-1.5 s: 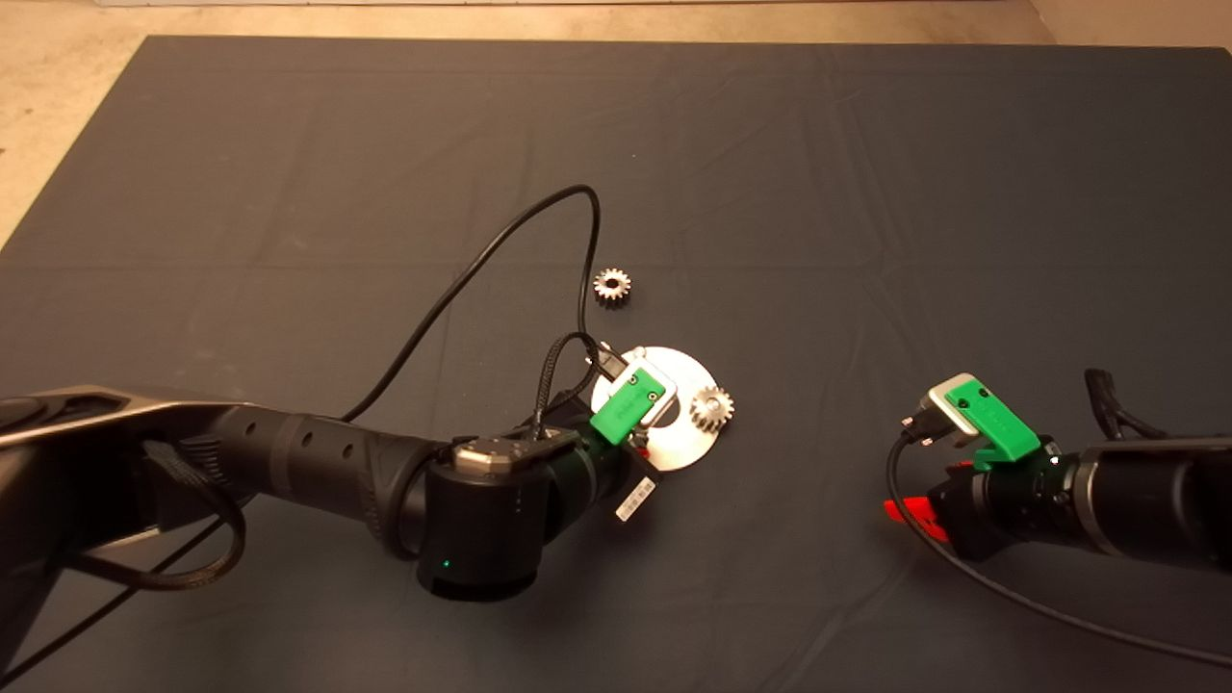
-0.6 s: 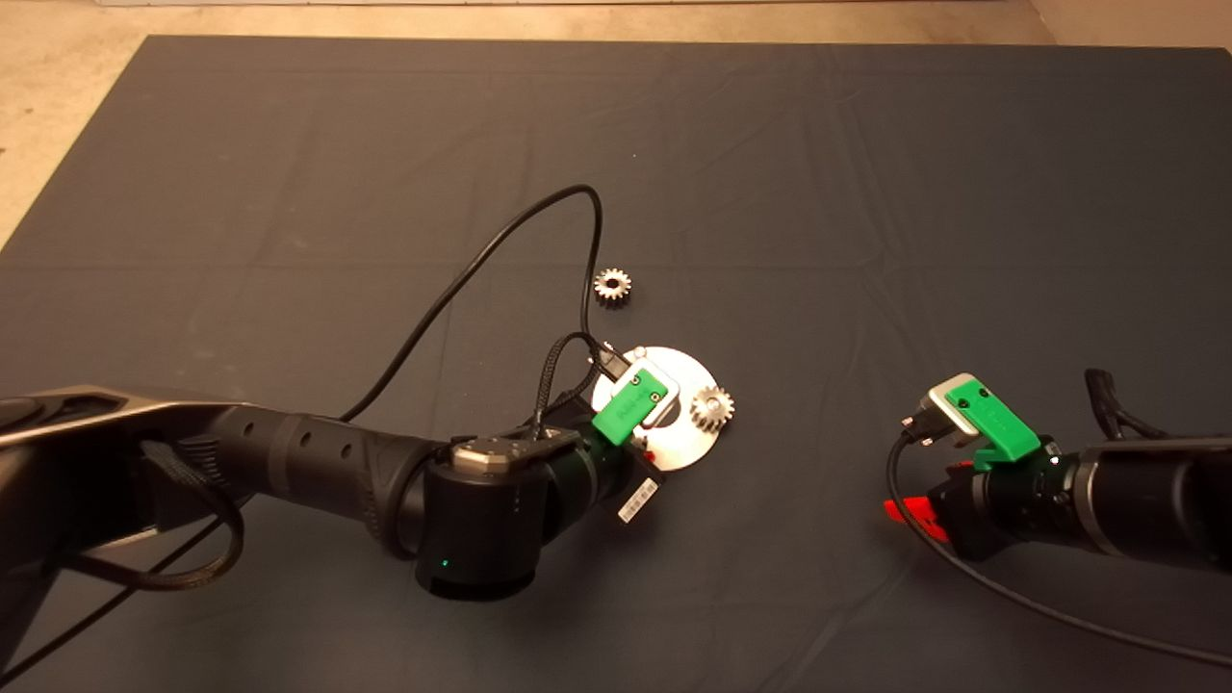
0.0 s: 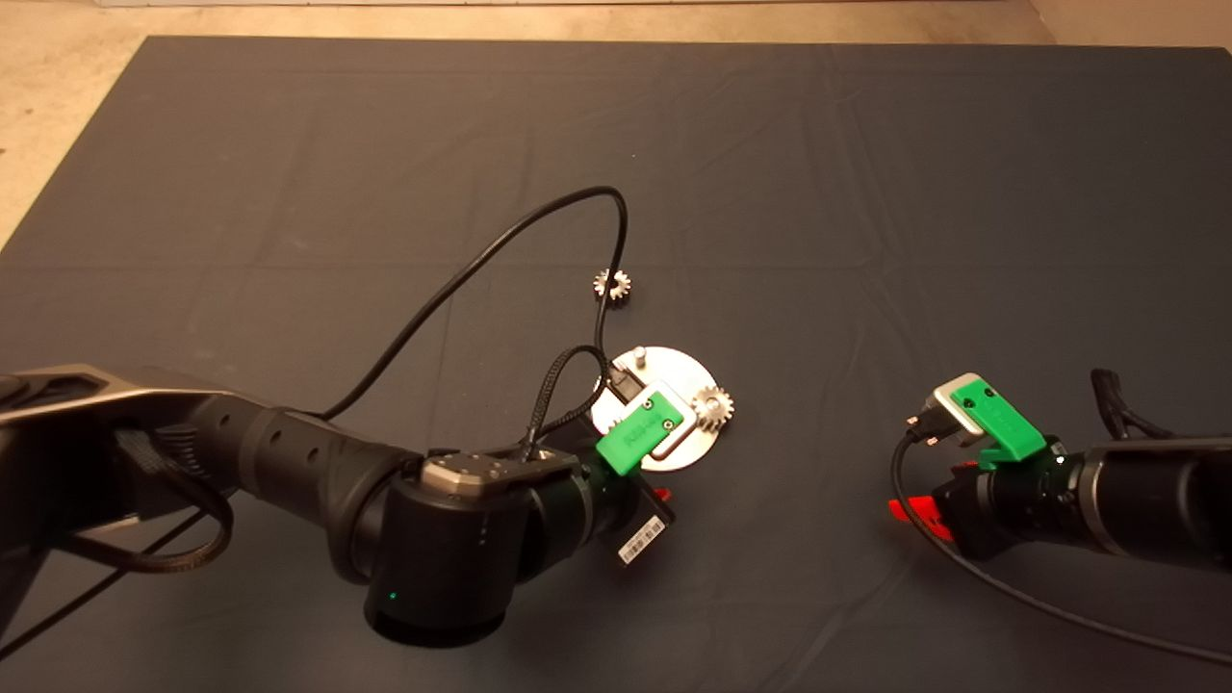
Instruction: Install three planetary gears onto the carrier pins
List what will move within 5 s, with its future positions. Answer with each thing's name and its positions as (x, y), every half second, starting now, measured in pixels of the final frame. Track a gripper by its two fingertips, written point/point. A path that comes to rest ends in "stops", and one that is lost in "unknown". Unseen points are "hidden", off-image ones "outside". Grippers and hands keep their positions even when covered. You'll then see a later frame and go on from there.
robot's left gripper: (624, 451)/(657, 486) (531, 396)/(568, 431) (461, 350)/(498, 382) (542, 312)/(576, 340) (597, 293)/(629, 321) (593, 283)/(625, 309) (597, 273)/(627, 298) (597, 278)/(629, 305) (590, 274)/(622, 300) (600, 276)/(630, 302) (612, 282)/(636, 302)
robot's right gripper: (898, 502)/(952, 475) (919, 508)/(974, 478) (965, 518)/(1021, 492) (981, 550)/(1037, 525) (1017, 552)/(1073, 527) (1009, 552)/(1064, 526) stops

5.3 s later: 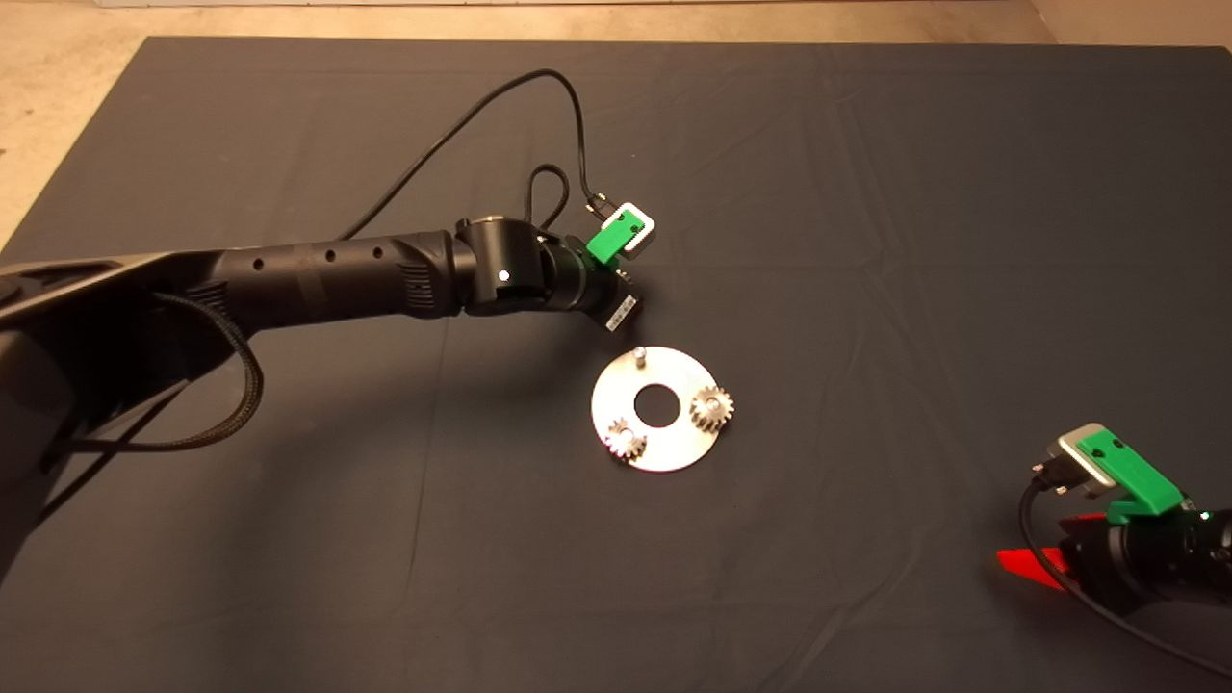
small silver gear: hidden hidden (601, 298) (603, 305) (601, 294) (602, 282) (616, 281) (633, 283) (631, 295) (630, 308) (628, 321)
robot's left gripper: (612, 282)/(635, 302) (611, 283)/(630, 299) (602, 293)/(620, 309) (611, 313)/(627, 329) (596, 280)/(612, 297) (597, 288)/(613, 305) (610, 276)/(627, 293) (638, 294)/(656, 313) (633, 302)/(652, 321) (625, 302)/(645, 320) (624, 322)/(643, 340)
robot's right gripper: (1006, 552)/(1060, 526) (1006, 552)/(1060, 526) (1006, 552)/(1061, 526) (1006, 553)/(1060, 527) (1006, 553)/(1060, 527) (1005, 553)/(1060, 527) (1005, 553)/(1060, 527) (997, 552)/(1050, 526) (991, 549)/(1042, 523) stops

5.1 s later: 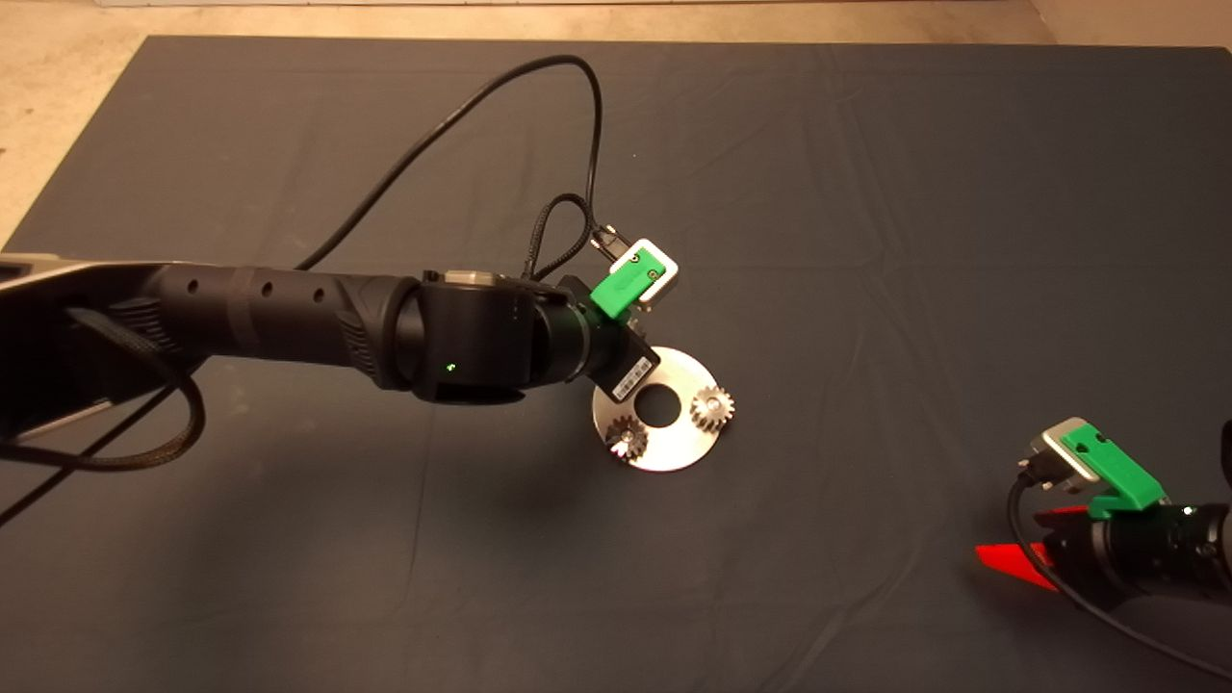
small silver gear: (628, 325) (635, 325) (642, 325) (643, 336) (643, 339) (642, 338) (642, 339) (642, 342) stops

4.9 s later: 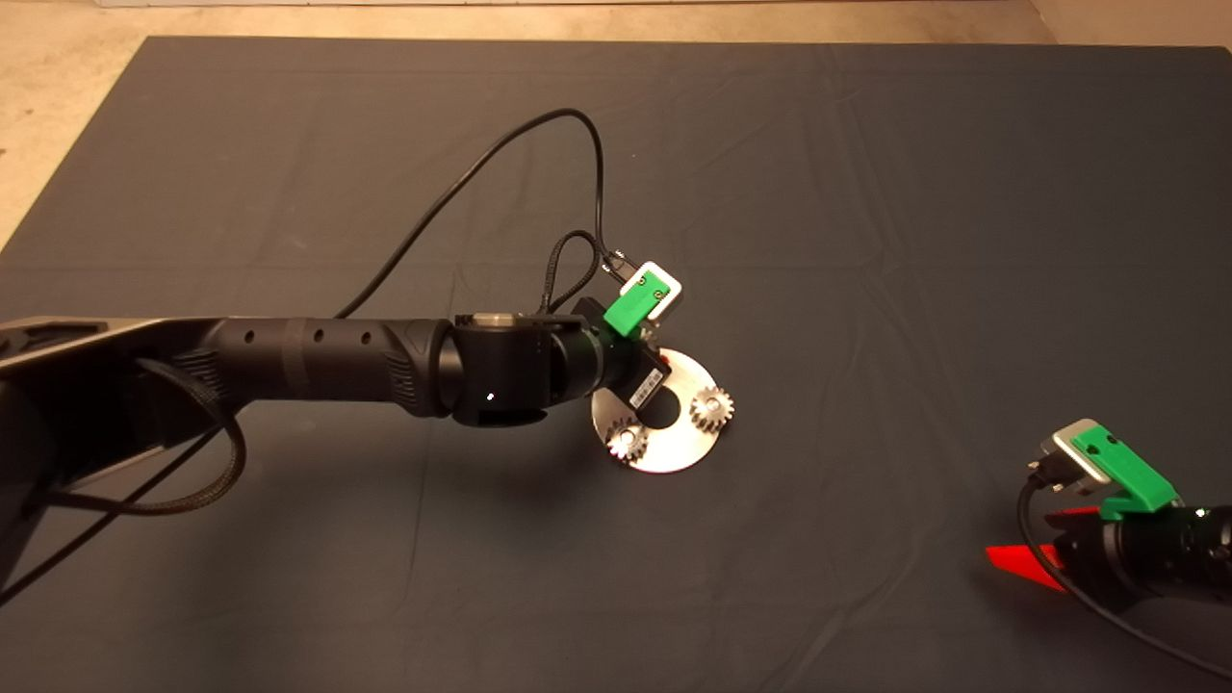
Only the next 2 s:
robot's left gripper: (639, 339)/(659, 356) (638, 339)/(659, 357) (636, 336)/(665, 360) (644, 342)/(676, 371) (615, 362)/(648, 395)
robot's right gripper: (995, 548)/(1046, 520) (995, 548)/(1046, 520) (995, 547)/(1046, 520) (999, 548)/(1051, 520) (999, 517)/(1053, 491)

